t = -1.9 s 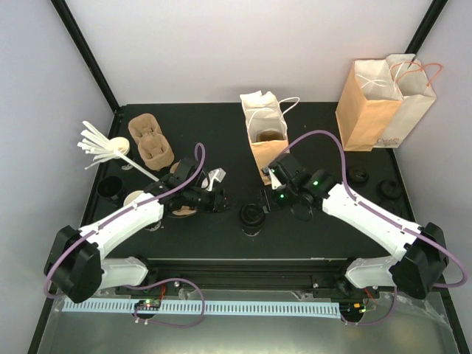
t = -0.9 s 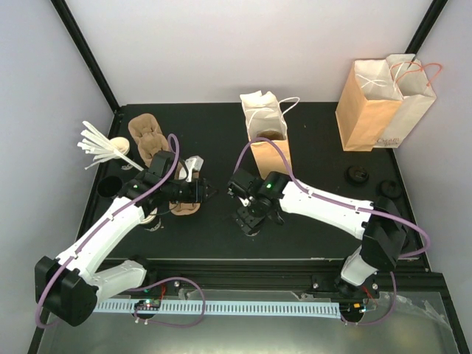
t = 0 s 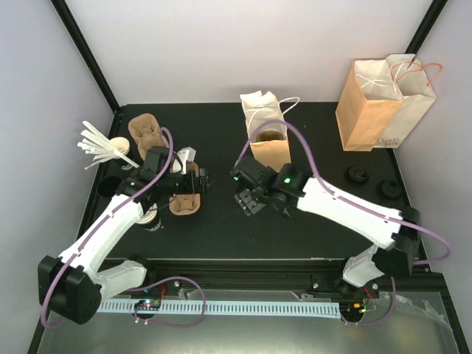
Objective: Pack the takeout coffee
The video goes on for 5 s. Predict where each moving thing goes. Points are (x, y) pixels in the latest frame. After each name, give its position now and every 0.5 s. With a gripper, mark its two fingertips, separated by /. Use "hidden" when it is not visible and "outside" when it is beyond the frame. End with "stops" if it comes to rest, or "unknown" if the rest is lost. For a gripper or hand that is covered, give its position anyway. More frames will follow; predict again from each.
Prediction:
brown paper bag with white handles: (266, 137) (266, 137) (268, 138) (258, 142) (243, 154) (233, 167) (234, 181) (241, 190) (250, 193) (260, 196) (267, 197)
black lidded coffee cup: (250, 201) (265, 129) (293, 118) (278, 123) (268, 131) (257, 151) (252, 183) (257, 197) (263, 193) (270, 189) (274, 187)
black lidded coffee cup: hidden hidden hidden (256, 162) (240, 174) (226, 189) (225, 195) (229, 198) (236, 202) (242, 206) (249, 208)
robot's left gripper: (198, 182)/(218, 179) (224, 142)/(241, 139) (242, 121)/(264, 120) (241, 126)/(243, 127) (228, 127)/(229, 127) (219, 155)/(219, 155) (224, 162)/(224, 162) (235, 183)/(235, 184) (240, 187)/(240, 187) (247, 190)/(247, 191) (253, 187)/(253, 187)
robot's right gripper: (242, 200)/(261, 187) (269, 140)/(295, 130) (292, 133)/(321, 125) (285, 137)/(313, 128) (271, 142)/(297, 131) (258, 162)/(280, 146) (251, 191)/(270, 175) (253, 220)/(271, 205) (263, 208)/(284, 199) (266, 197)/(289, 192) (259, 191)/(281, 190)

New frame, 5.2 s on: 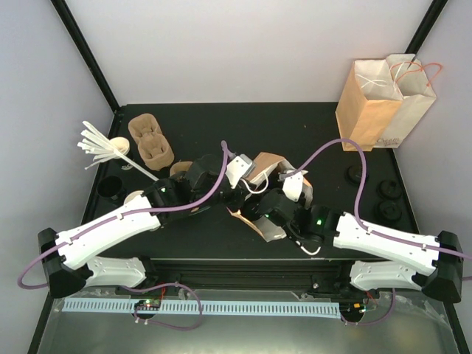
brown paper bag with white handles: (269, 196) (274, 192) (282, 196) (289, 199) (295, 203) (291, 211) (282, 215) (282, 216) (282, 217) (278, 218) (273, 217)
robot's left gripper: (254, 186)/(255, 186) (257, 194)/(257, 194) (254, 198)/(254, 198) (268, 189)/(268, 189) (267, 208)/(271, 211) (220, 182)/(241, 199) (213, 158)/(237, 162) (252, 149)/(265, 148) (273, 168)/(273, 168) (270, 175)/(270, 175) (268, 175)/(268, 175)
robot's right gripper: (264, 190)/(285, 192) (265, 188)/(285, 192) (262, 186)/(283, 187) (284, 174)/(307, 174) (280, 194)/(302, 191) (274, 201)/(296, 196) (268, 206)/(289, 199) (267, 206)/(288, 200) (268, 206)/(289, 200) (264, 206)/(285, 199) (260, 204)/(281, 197)

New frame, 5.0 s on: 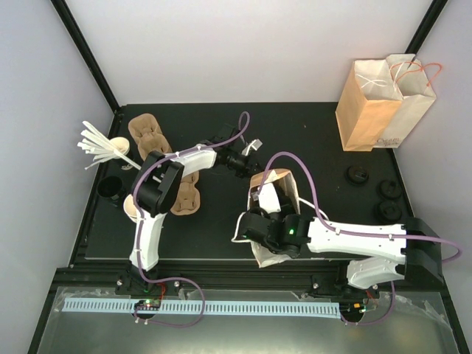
brown paper bag with white handles: (273, 218) (268, 211) (268, 214) (270, 218) (271, 221) (271, 216) (273, 205) (266, 202) (263, 197) (268, 195) (271, 193)
robot's left gripper: (268, 175)/(268, 175) (270, 169)/(270, 168) (272, 169)/(272, 169) (260, 171)/(265, 168) (271, 188)/(274, 185) (270, 183)/(271, 181) (258, 160)/(259, 160) (254, 160)/(254, 160) (250, 161)/(250, 161) stops
robot's right gripper: (260, 204)/(281, 197) (258, 201)/(278, 193) (257, 203)/(276, 193) (256, 212)/(275, 204) (263, 212)/(284, 205) (265, 209)/(286, 203) (260, 198)/(281, 191) (253, 191)/(272, 183) (246, 187)/(263, 176) (247, 187)/(264, 176) (250, 186)/(268, 175)

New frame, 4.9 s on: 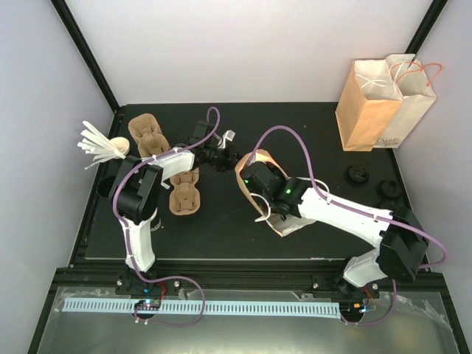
brown paper bag with white handles: (271, 193) (268, 193) (263, 187) (263, 189) (263, 190) (260, 188) (259, 188) (259, 188) (251, 182) (247, 182) (247, 183)
black lidded coffee cup: hidden hidden (271, 203) (271, 200) (269, 199) (264, 197) (262, 197) (262, 197) hidden (254, 202) (254, 202)
robot's left gripper: (249, 163)/(250, 163) (247, 165)/(249, 163) (219, 170)/(234, 162) (205, 161)/(219, 161) (230, 156)/(245, 169) (237, 162)/(237, 162) (233, 159)/(233, 159) (240, 157)/(240, 157) (239, 152)/(239, 152) (233, 154)/(233, 154) (229, 158)/(229, 158)
robot's right gripper: (250, 186)/(268, 175) (248, 185)/(265, 175) (247, 189)/(263, 178) (246, 189)/(262, 179) (244, 188)/(260, 178) (243, 187)/(259, 177) (242, 187)/(258, 177) (241, 185)/(257, 175) (234, 162)/(260, 148) (247, 139)/(277, 125) (273, 137)/(299, 131)

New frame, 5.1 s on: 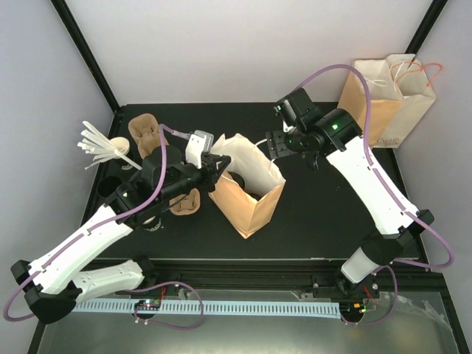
brown paper bag with white handles: (247, 183) (249, 181) (249, 147) (248, 124) (239, 125) stops
black lidded coffee cup: (235, 184) (240, 181) hidden (242, 120) (235, 124) stops
white wrapped straw: (105, 148) (105, 148) (105, 148) (105, 148) hidden hidden hidden hidden hidden (107, 133) (127, 104)
white wrapped straw: (104, 151) (104, 151) (104, 151) (104, 151) hidden hidden hidden hidden hidden (106, 137) (124, 109)
robot's left gripper: (229, 158)/(229, 158) (227, 157)/(228, 157) (224, 112)/(224, 112) (216, 90)/(237, 91) (175, 98)/(205, 99) (92, 166)/(118, 149) (89, 178)/(106, 158) (87, 167)/(95, 155) (97, 161)/(97, 161) (85, 153)/(85, 152) (81, 126)/(82, 126)
robot's right gripper: (271, 145)/(296, 140) (281, 135)/(281, 135) (285, 96)/(285, 96) (279, 75)/(302, 78) (275, 91)/(302, 91) (270, 132)/(292, 131) (271, 153)/(291, 150) (269, 160)/(288, 154) stops

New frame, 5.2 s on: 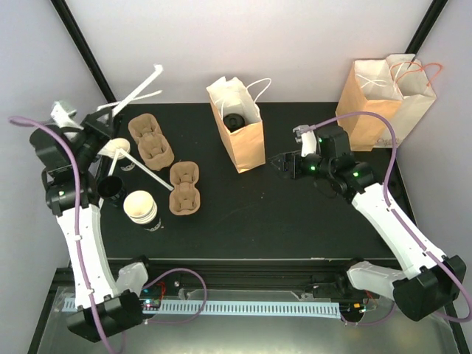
white wrapped straw: (134, 94) (182, 94) (210, 101) (222, 115) (234, 129) stops
white wrapped straw: (130, 100) (174, 98) (197, 108) (199, 140) (201, 172) (201, 173) (201, 173) (199, 168) (190, 145) (181, 123) (183, 110)
robot's left gripper: (109, 110)/(109, 110) (163, 95)/(163, 95) (179, 108)/(179, 108) (190, 112)/(194, 110) (190, 114)/(202, 112) (196, 152)/(212, 162) (183, 161)/(190, 175) (184, 167)/(187, 175) (183, 169)/(184, 170) (156, 151)/(157, 152) (173, 133)/(173, 134)
robot's right gripper: (268, 161)/(288, 158) (277, 158)/(297, 155) (277, 160)/(298, 157) (278, 161)/(299, 158) (278, 162)/(299, 159) stops

